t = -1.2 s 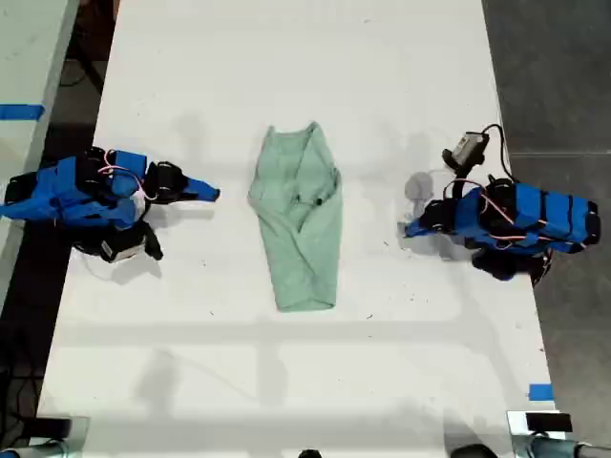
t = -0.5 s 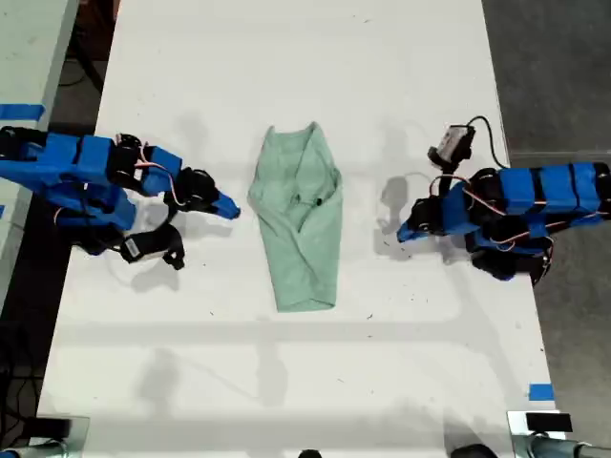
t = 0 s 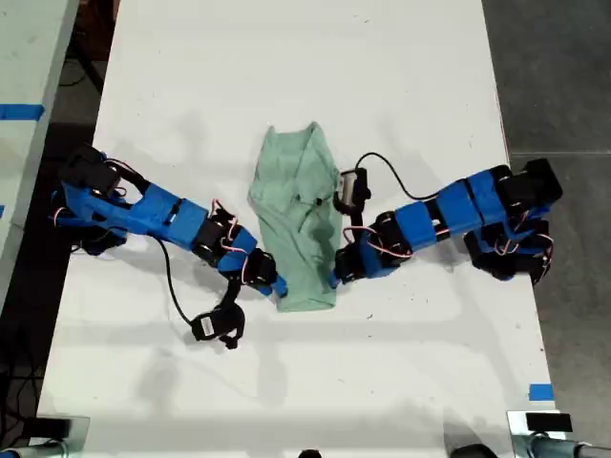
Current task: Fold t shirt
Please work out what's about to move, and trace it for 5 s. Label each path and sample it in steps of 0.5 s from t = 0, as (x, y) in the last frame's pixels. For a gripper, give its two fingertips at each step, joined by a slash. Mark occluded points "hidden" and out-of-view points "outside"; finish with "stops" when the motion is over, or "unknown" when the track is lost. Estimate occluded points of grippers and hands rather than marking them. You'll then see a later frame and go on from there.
light green t-shirt: (299, 214) (298, 214) (298, 223) (302, 241) (298, 238) (295, 240) (291, 248) (289, 257) (295, 245) (299, 234) (299, 232)
robot's left gripper: (278, 295)/(284, 295) (278, 300)/(290, 301) (281, 299)/(282, 299) (264, 314)/(265, 315) (274, 275)/(275, 275) (271, 289)/(271, 289) (257, 318)/(258, 318) (256, 336)/(256, 336) (272, 309)/(272, 309) (296, 199)/(310, 194) (250, 134)/(253, 132)
robot's right gripper: (335, 279)/(341, 278) (331, 281)/(343, 280) (321, 289)/(332, 287) (327, 324)/(329, 323) (315, 280)/(316, 280) (320, 317)/(341, 311) (306, 319)/(330, 315) (305, 313)/(309, 312) (299, 295)/(302, 294) (340, 185)/(353, 194) (398, 175)/(406, 180)

